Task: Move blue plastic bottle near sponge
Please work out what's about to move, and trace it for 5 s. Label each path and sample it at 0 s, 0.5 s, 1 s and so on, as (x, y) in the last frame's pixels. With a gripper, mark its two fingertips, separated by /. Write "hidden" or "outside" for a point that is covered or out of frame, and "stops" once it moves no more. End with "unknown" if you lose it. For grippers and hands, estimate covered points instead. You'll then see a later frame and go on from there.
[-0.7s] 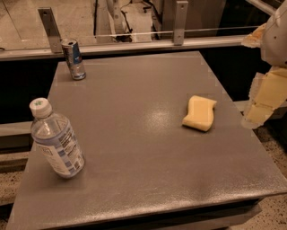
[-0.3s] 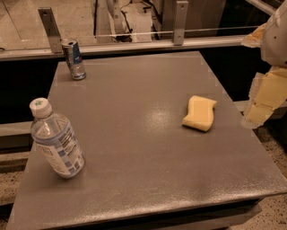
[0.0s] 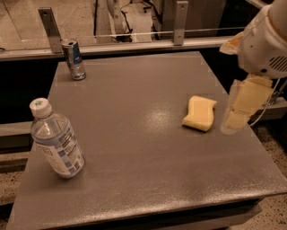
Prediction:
clear plastic bottle with blue label: (57, 140) (57, 140) (57, 140) (57, 140) (57, 140) (57, 140) (57, 140) (57, 140) (60, 135) (68, 123) (79, 100)
robot gripper with yellow fingers: (226, 130)/(221, 49) (177, 139)/(170, 58) (142, 149)/(136, 64) (124, 156)/(118, 67) (115, 162)/(110, 73) (89, 173)/(89, 85) (61, 175)/(68, 96) (38, 167)/(51, 109) (37, 153)/(52, 111) (46, 139)/(60, 100) (57, 120)/(72, 77)

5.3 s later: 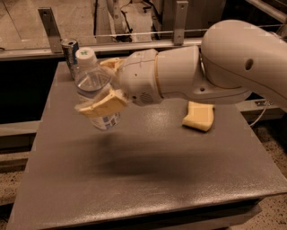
clear plastic bottle with blue label: (97, 90) (131, 75) (161, 61) (177, 62) (194, 62) (191, 64) (187, 67) (186, 70) stops
robot gripper with yellow fingers: (77, 108)/(90, 69) (114, 90)/(126, 56) (146, 72)/(158, 44) (163, 71)/(175, 44) (179, 70)/(193, 45) (176, 72)/(189, 49) (173, 73)/(185, 51) (172, 75)/(183, 54) (171, 75)/(182, 54) (171, 82)/(184, 52) (174, 94)/(191, 48)

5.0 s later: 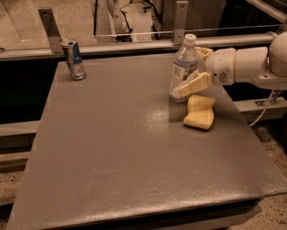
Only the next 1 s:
robot gripper with yellow fingers: (174, 94)/(191, 48) (196, 94)/(213, 44) (235, 92)/(252, 30)

